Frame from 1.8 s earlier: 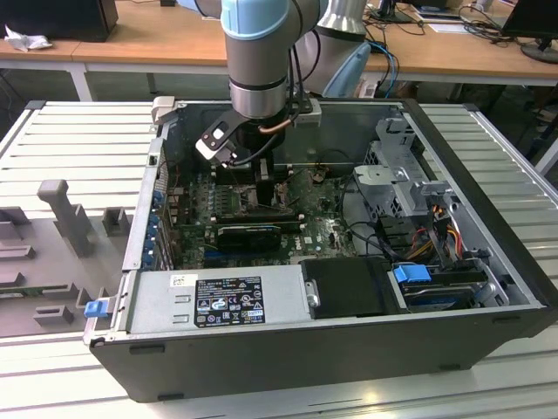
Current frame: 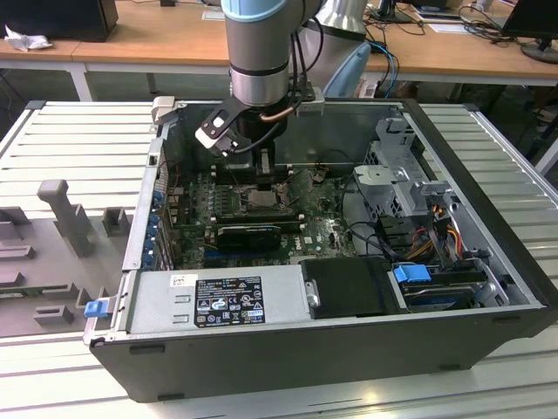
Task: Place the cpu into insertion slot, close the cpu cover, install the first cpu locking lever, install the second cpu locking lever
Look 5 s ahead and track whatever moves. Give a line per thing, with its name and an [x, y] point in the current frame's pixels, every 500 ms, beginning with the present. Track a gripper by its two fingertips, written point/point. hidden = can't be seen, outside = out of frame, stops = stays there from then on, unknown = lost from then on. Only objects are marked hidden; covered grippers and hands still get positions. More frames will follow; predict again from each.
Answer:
gripper: [265, 190]/[265, 190] [268, 189]/[268, 189] [269, 184]/[269, 184] [270, 184]/[270, 184] [273, 177]/[273, 177] [280, 178]/[280, 178] [284, 177]/[284, 176] [302, 176]/[302, 176] [311, 176]/[310, 176] [318, 176]/[318, 176] [323, 179]/[323, 178]

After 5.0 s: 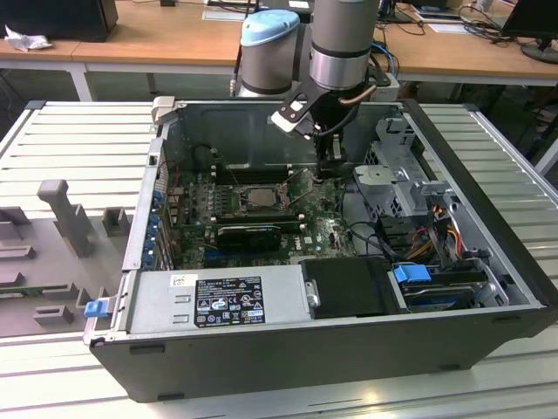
metal cpu socket cover: [298, 187] [298, 187] [297, 186] [295, 185] [292, 185] [290, 184] [285, 183] [279, 185] [268, 194] [263, 198] [262, 198]
gripper: [323, 179]/[323, 178] [321, 181]/[321, 181] [318, 181]/[318, 181] [316, 181]/[316, 181] [314, 182]/[314, 181] [307, 182]/[307, 181] [301, 182]/[301, 182] [289, 182]/[289, 182] [279, 185]/[279, 184] [273, 188]/[273, 188] [266, 188]/[266, 188]

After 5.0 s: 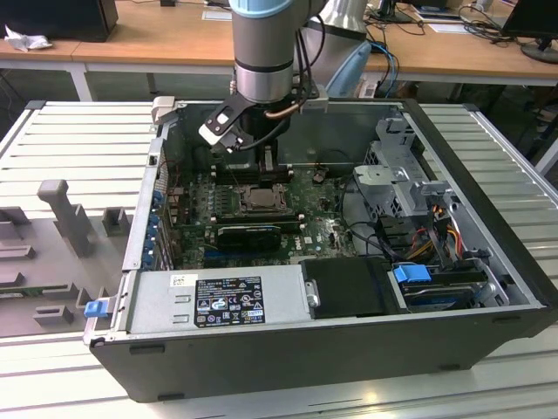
gripper: [266, 188]/[266, 188] [265, 188]/[265, 187] [265, 183]/[265, 182] [265, 176]/[265, 176] [266, 167]/[266, 167] stops

